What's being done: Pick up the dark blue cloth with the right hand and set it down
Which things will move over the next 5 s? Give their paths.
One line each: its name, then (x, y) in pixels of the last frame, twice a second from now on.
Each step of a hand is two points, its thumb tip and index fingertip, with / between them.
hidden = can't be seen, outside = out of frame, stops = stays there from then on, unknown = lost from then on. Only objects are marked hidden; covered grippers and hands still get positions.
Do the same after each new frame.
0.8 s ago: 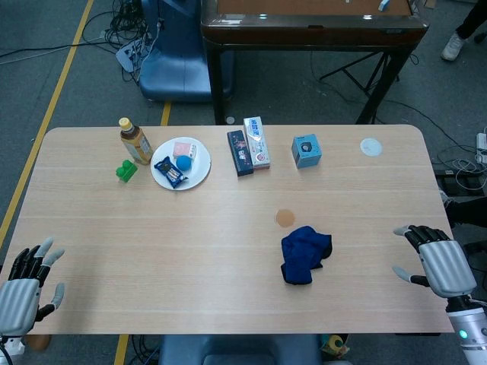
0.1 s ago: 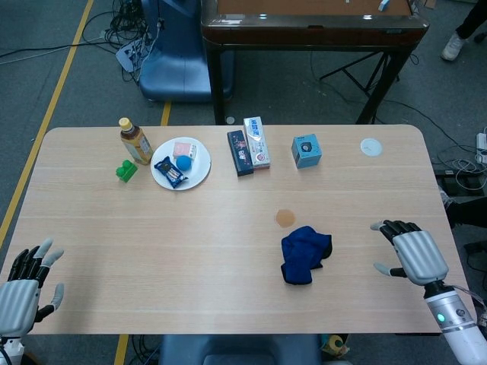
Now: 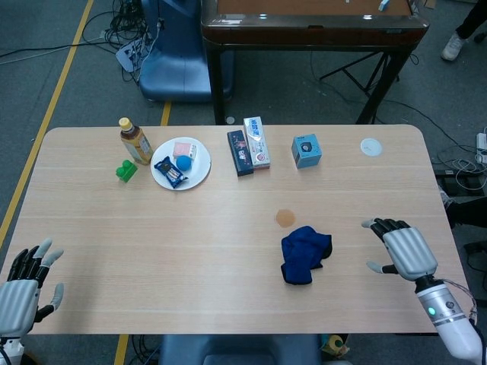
dark blue cloth: (304, 253) (304, 253) (303, 254) (298, 257) (294, 257) (292, 254) (286, 233) (277, 225) (271, 225) (282, 218) (281, 220)
left robot hand: (61, 284)/(62, 251) (60, 285)/(62, 252) (61, 285)/(63, 251) (58, 286)/(60, 252) (54, 286)/(56, 253) (52, 287)/(54, 254) (53, 288)/(54, 254) (50, 289)/(52, 256) stops
right robot hand: (368, 263)/(361, 224) (331, 262)/(320, 220) (316, 269)/(302, 229) (301, 276)/(284, 238) (293, 274)/(279, 241) (291, 264)/(283, 237) (287, 242)/(281, 216) (277, 232)/(271, 207) (271, 232)/(263, 208) (279, 226)/(272, 203) (275, 229)/(268, 206)

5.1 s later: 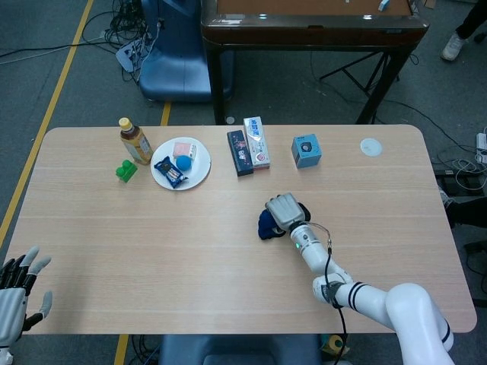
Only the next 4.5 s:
dark blue cloth: (280, 221) (271, 227) (281, 220) (284, 224) (268, 239) (270, 226) (260, 242) (266, 259) (264, 268) (260, 275)
right robot hand: (274, 230)/(266, 207) (265, 236)/(256, 214) (274, 230)/(266, 207) (277, 234)/(268, 212) (260, 249)/(250, 227) (262, 235)/(253, 213) (253, 251)/(242, 230) (265, 267)/(252, 243) (273, 278)/(254, 252) (289, 274)/(264, 237)

